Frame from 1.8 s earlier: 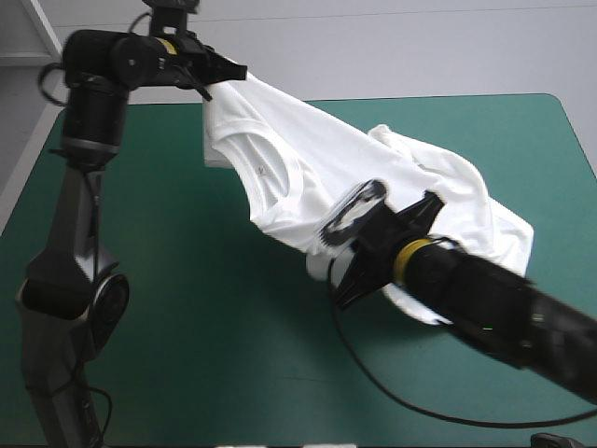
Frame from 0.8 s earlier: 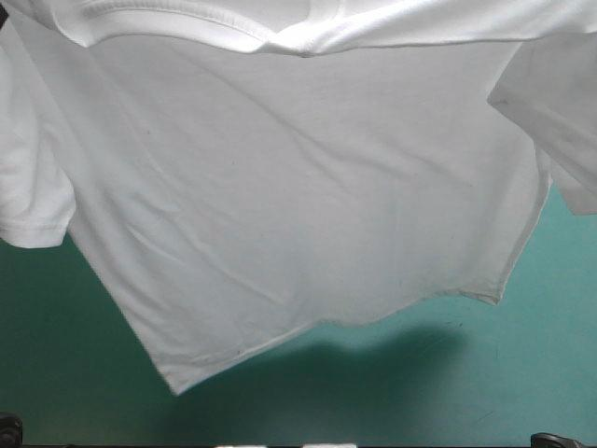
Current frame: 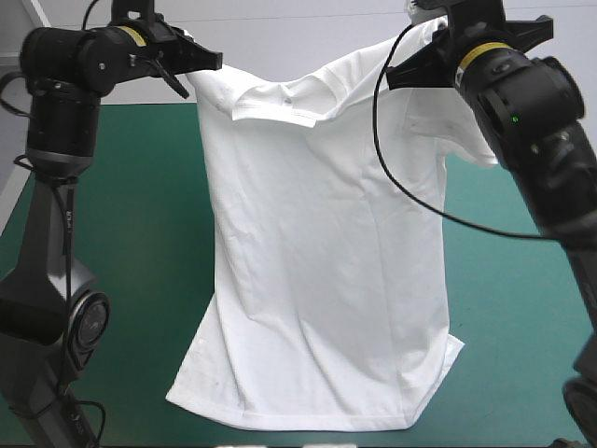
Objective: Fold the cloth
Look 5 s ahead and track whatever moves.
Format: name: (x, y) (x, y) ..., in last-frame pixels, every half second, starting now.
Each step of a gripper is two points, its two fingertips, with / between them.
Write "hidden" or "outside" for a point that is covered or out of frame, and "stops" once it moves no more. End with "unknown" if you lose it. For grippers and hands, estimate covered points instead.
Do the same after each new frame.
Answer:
white t-shirt: (325, 247) (334, 219) (332, 243) (332, 243) (332, 243) (332, 243) (332, 243) (332, 243) (332, 243) (332, 212) (324, 133)
left gripper: (191, 69)/(197, 68) (219, 84)/(225, 84) (230, 144)/(248, 140) (205, 141)/(240, 137) (199, 220)/(231, 217) (194, 300)/(222, 297) (193, 352)/(216, 350) (201, 349)/(216, 347) (210, 346)/(216, 343) (204, 265)/(209, 263) (99, 88)/(105, 86)
right gripper: (437, 56)/(442, 53) (428, 75)/(434, 72) (392, 127)/(405, 121) (443, 145)/(444, 117) (454, 202)/(453, 173) (466, 259)/(463, 229) (470, 296)/(466, 268) (459, 290)/(456, 272) (448, 284)/(447, 276) (459, 219)/(459, 214) (546, 73)/(549, 67)

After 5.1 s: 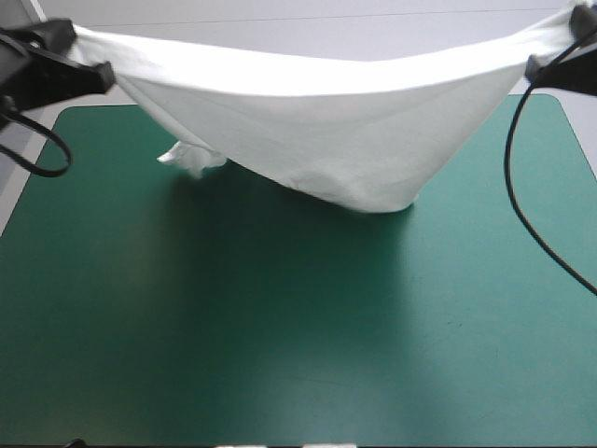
white t-shirt: (322, 117) (306, 171) (301, 221) (327, 128) (318, 146) (318, 160) (329, 191) (325, 227) (321, 263) (320, 275) (320, 275)
left gripper: (75, 51)/(81, 49) outside outside outside (207, 86)/(213, 87) (229, 143)/(233, 144) (194, 212)/(200, 212) (172, 298)/(184, 294) (149, 385)/(168, 376) (147, 359)/(171, 339) (159, 276)/(177, 252)
right gripper: (565, 42)/(569, 36) outside outside outside (432, 106)/(434, 102) (444, 193)/(444, 189) (487, 276)/(487, 270) (483, 324)/(479, 306) (480, 371)/(472, 342) (472, 364)/(465, 331) (475, 346)/(468, 311)

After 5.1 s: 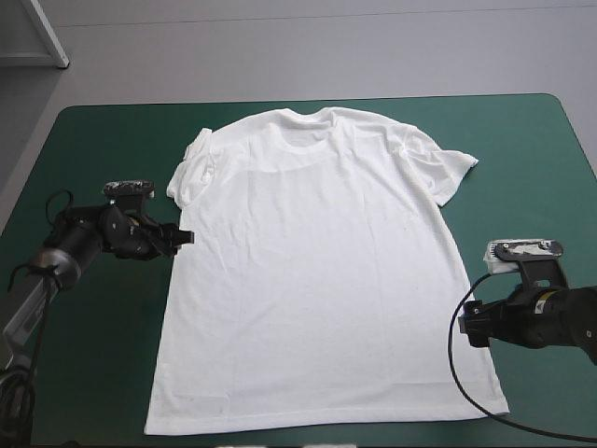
white t-shirt: (320, 275) (320, 275) (320, 275) (320, 275) (320, 275) (314, 239) (307, 178) (306, 142) (313, 109) (317, 169) (314, 228)
left gripper: (162, 254)/(177, 230) (177, 227)/(191, 204) (179, 227)/(189, 210) (180, 227)/(187, 216) (181, 226)/(184, 222) (154, 179)/(159, 175) (113, 106)/(118, 102) (111, 78)/(117, 75) (135, 62)/(140, 60) (171, 137)/(175, 135) (166, 244)/(171, 240)
right gripper: (477, 343)/(470, 308) (472, 325)/(467, 290) (453, 290)/(449, 263) (435, 255)/(431, 236) (417, 220)/(415, 209) (444, 167)/(443, 162) (481, 102)/(482, 96) (483, 74)/(485, 68) (465, 56)/(468, 51) (441, 148)/(441, 143) (446, 244)/(445, 239)

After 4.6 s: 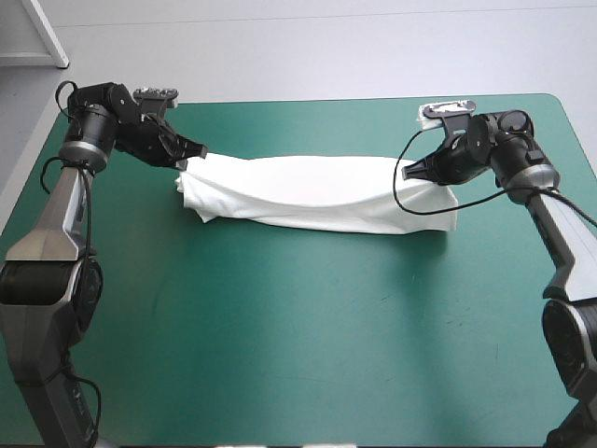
white t-shirt: (317, 193) (312, 240) (311, 274) (315, 290) (315, 292) stops
left gripper: (181, 165)/(186, 162) (161, 271)/(166, 268) (151, 332)/(158, 322) (155, 331)/(167, 307) (143, 284)/(155, 255) (158, 267)/(162, 240) (157, 260)/(160, 252) (161, 249)/(164, 244) (184, 255)/(188, 251) (215, 284)/(227, 271) (198, 288)/(218, 263)
right gripper: (434, 181)/(434, 176) (450, 266)/(449, 261) (457, 317)/(454, 305) (451, 322)/(443, 293) (452, 302)/(444, 267) (455, 309)/(445, 275) (458, 310)/(449, 275) (459, 306)/(449, 270) (459, 302)/(450, 267) (459, 306)/(450, 271) (463, 322)/(454, 286)

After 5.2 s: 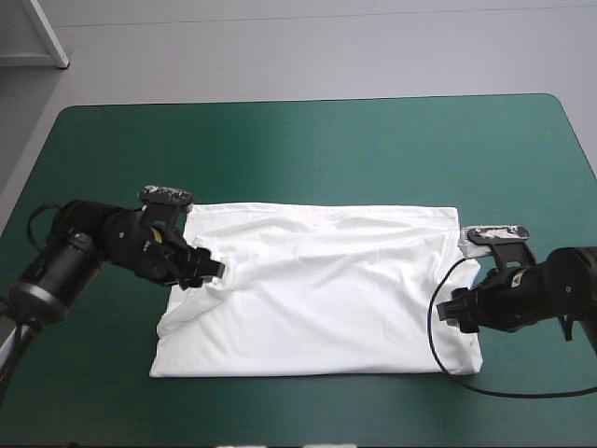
white t-shirt: (319, 292) (319, 292) (319, 292) (320, 291) (323, 289) (323, 287) (323, 280) (323, 234) stops
left gripper: (185, 285)/(207, 258) (175, 323)/(197, 297) (166, 361)/(187, 337) (169, 373)/(184, 356) (189, 350)/(192, 346) (192, 348)/(196, 344) (194, 332)/(198, 329) (191, 223)/(196, 221) (202, 217)/(207, 214) (229, 219)/(234, 217) (262, 224)/(267, 222)
right gripper: (465, 330)/(457, 295) (468, 346)/(459, 310) (470, 361)/(461, 325) (470, 374)/(462, 339) (467, 385)/(461, 352) (464, 368)/(460, 349) (461, 338)/(460, 332) (460, 222)/(460, 216) (441, 219)/(441, 214) (440, 224)/(440, 211) (445, 230)/(444, 208)

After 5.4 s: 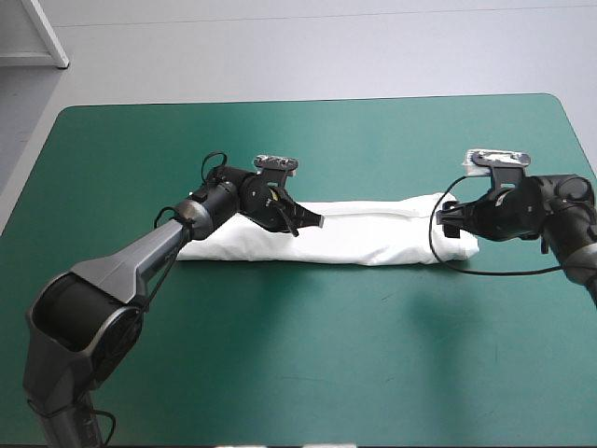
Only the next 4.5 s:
white t-shirt: (325, 231) (325, 230) (325, 229) (323, 225) (322, 221) (302, 214) (294, 211) (283, 211) (256, 221) (236, 229)
left gripper: (289, 228)/(294, 226) (299, 229)/(303, 227) (300, 230)/(305, 228) (301, 230)/(305, 228) (301, 230)/(306, 228) (296, 233)/(301, 231) (242, 256)/(247, 255) (193, 283)/(197, 281) (160, 327)/(165, 324) (135, 359)/(141, 357)
right gripper: (450, 236)/(448, 205) (461, 231)/(465, 200) (445, 233)/(448, 209) (434, 216)/(436, 199) (424, 198)/(425, 189) (374, 175)/(375, 167) (351, 166)/(352, 159) (318, 164)/(318, 157) (239, 190)/(238, 183) (179, 210)/(177, 203)

